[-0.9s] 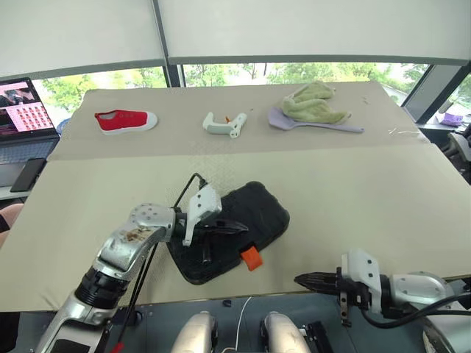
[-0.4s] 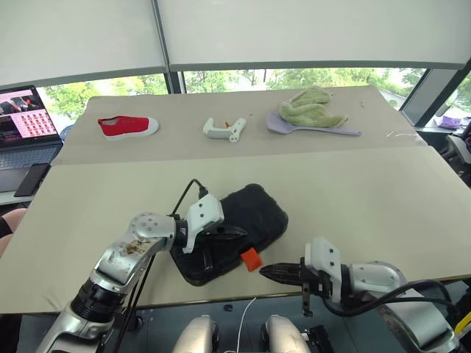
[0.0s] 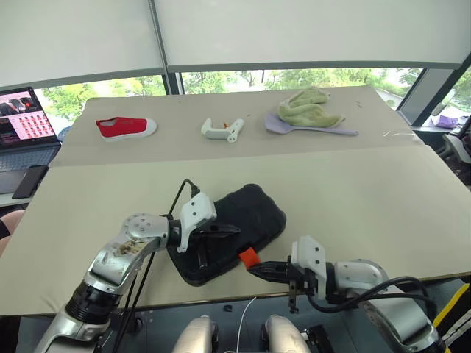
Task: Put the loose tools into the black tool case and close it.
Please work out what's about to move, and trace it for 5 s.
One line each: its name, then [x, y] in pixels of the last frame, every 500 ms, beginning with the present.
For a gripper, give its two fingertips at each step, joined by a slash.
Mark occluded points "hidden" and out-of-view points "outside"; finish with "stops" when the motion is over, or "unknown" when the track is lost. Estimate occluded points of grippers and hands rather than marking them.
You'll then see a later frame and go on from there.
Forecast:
left gripper: [240, 231]/[240, 229] [235, 232]/[235, 230] [226, 226]/[226, 224] [224, 224]/[224, 223] [227, 226]/[227, 225] [228, 227]/[228, 225] [228, 227]/[228, 226] [227, 227]/[227, 225] [226, 230]/[226, 229] [223, 234]/[223, 232] [220, 236]/[219, 234]
right gripper: [247, 271]/[247, 269] [237, 268]/[237, 266] [236, 266]/[236, 265] [236, 268]/[236, 267] [246, 267]/[246, 265] [246, 265]/[246, 264] [243, 264]/[243, 263] [239, 260]/[239, 258] [244, 247]/[244, 245] [251, 270]/[251, 268] [246, 273]/[246, 271]

